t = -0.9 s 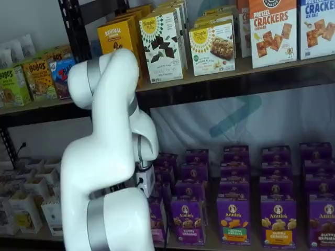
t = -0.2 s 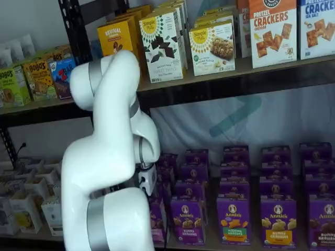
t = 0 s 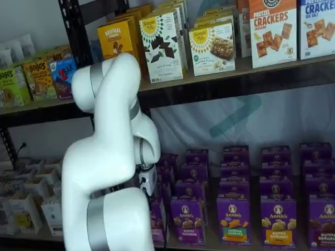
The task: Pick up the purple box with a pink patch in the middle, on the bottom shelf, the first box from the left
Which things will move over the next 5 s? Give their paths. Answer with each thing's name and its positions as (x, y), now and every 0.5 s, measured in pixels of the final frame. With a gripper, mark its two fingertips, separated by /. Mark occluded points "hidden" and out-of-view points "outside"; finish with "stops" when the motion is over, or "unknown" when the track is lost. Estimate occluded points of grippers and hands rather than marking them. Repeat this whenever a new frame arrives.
gripper: (148, 208)/(154, 192) (149, 210)/(155, 194) (151, 215)/(156, 199) (151, 220)/(156, 204) (152, 220)/(157, 205) (154, 219)/(158, 207) (155, 218)/(158, 209) (156, 217)/(158, 209) (156, 216)/(158, 210) stops

